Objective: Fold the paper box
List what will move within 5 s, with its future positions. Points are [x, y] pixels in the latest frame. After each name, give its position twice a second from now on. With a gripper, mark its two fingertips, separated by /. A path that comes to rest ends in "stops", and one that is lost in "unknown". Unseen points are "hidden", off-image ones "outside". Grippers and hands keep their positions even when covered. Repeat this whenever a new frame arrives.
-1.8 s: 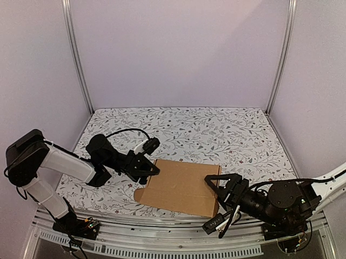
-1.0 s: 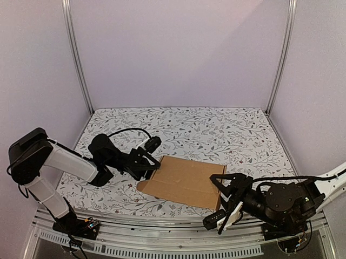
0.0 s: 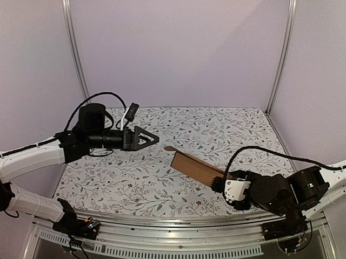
brown cardboard box: [201, 171] [187, 174] [181, 176] [175, 178] [170, 180] [169, 180] [167, 181] [166, 181] [165, 181] stops
robot's left gripper: [150, 141]/[158, 139] [136, 146]/[146, 149] [132, 158]/[144, 160] [137, 166]/[144, 167] [144, 168]/[144, 168] [144, 167]/[144, 167] [143, 169]/[143, 169] [142, 169]/[143, 169] [141, 171]/[142, 172] [137, 168]/[138, 168] [139, 170]/[140, 171]
robot's right gripper: [219, 189]/[225, 174] [203, 190]/[207, 178] [193, 192]/[194, 182] [191, 193]/[192, 183] [190, 193]/[191, 182] [187, 192]/[189, 182] [184, 194]/[186, 184] [183, 192]/[186, 183] stops

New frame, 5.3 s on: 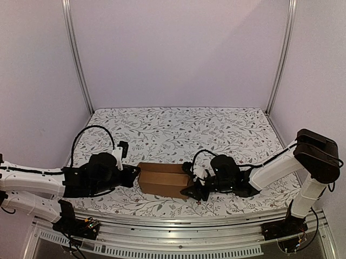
brown cardboard box: [164, 180] [166, 179] [168, 178] [171, 176] [173, 176] [174, 177] stops
robot's left gripper: [140, 170]/[140, 170] [142, 171]/[142, 171] [143, 172]/[144, 172] [146, 172]/[147, 173] [148, 173]/[148, 173] stops
robot's right gripper: [182, 190]/[187, 181] [183, 190]/[188, 182] [184, 188]/[190, 177] [185, 183]/[194, 171] [189, 177]/[200, 162] [194, 170]/[209, 157] [202, 168]/[208, 164] [199, 168]/[201, 167] [200, 168]/[200, 168] stops

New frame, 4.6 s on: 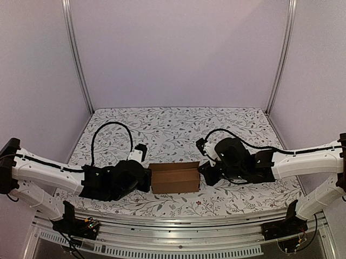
robot's left gripper: [150, 172]/[150, 172] [150, 172]/[151, 172] [150, 171]/[151, 171] [153, 172]/[154, 172] [155, 172]/[156, 172] stops

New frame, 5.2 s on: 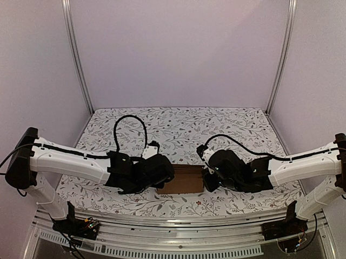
robot's left gripper: [157, 173]/[158, 173] [158, 173]/[158, 173] [157, 173]/[158, 173] [156, 175]/[157, 175] [154, 176]/[155, 176] [154, 176]/[154, 176] [154, 177]/[154, 177] [154, 180]/[154, 180] [155, 180]/[156, 180] [156, 180]/[157, 180] [156, 180]/[161, 181]
robot's right gripper: [202, 173]/[202, 173] [202, 173]/[202, 173] [202, 173]/[202, 173] [201, 173]/[201, 173] [201, 174]/[201, 174] [200, 175]/[200, 175] [201, 175]/[201, 175] [199, 179]/[203, 177] [197, 168]/[207, 162] [185, 158]/[185, 158] [181, 171]/[181, 171]

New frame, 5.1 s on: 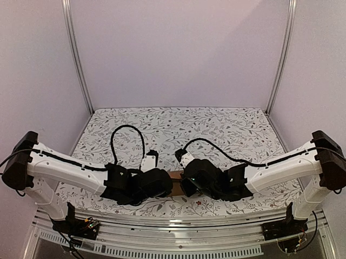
robot's left gripper: [156, 181]/[164, 181] [148, 188]/[163, 193] [154, 170]/[154, 170] [162, 180]/[163, 180] [164, 181]/[164, 181] [164, 181]/[164, 181] [164, 181]/[164, 181] [164, 181]/[164, 181] [161, 181]/[162, 182] [153, 173]/[153, 173] [159, 180]/[159, 180]
robot's right gripper: [182, 175]/[182, 175] [182, 175]/[182, 175] [182, 175]/[182, 175] [182, 175]/[182, 175] [182, 175]/[182, 175] [198, 158]/[198, 158] [203, 169]/[203, 169] [197, 163]/[197, 163] [186, 174]/[186, 174] stops

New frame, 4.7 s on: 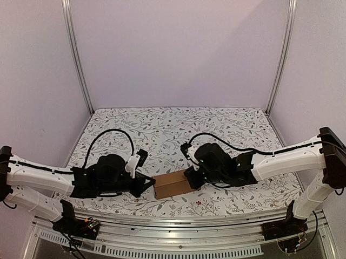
brown cardboard box: [177, 183] [181, 182] [184, 182] [184, 182] [184, 181] [184, 181] [180, 181] [174, 178] [179, 180] [182, 179] [187, 179]
robot's left gripper: [154, 181]/[154, 181] [158, 180]/[158, 180] [152, 165]/[159, 169] [140, 143]/[160, 149] [152, 154]/[170, 159] [161, 163]/[174, 166] [167, 170]/[178, 173] [160, 168]/[172, 170] [159, 173]/[171, 176] [167, 169]/[179, 172] [178, 168]/[190, 171]
robot's right gripper: [185, 174]/[185, 174] [185, 174]/[185, 174] [191, 171]/[193, 169] [201, 180]/[221, 168] [207, 194]/[226, 188] [190, 197]/[210, 193] [186, 188]/[207, 185] [182, 183]/[202, 179] [187, 176]/[207, 173] [194, 179]/[215, 173] [209, 180]/[229, 172]

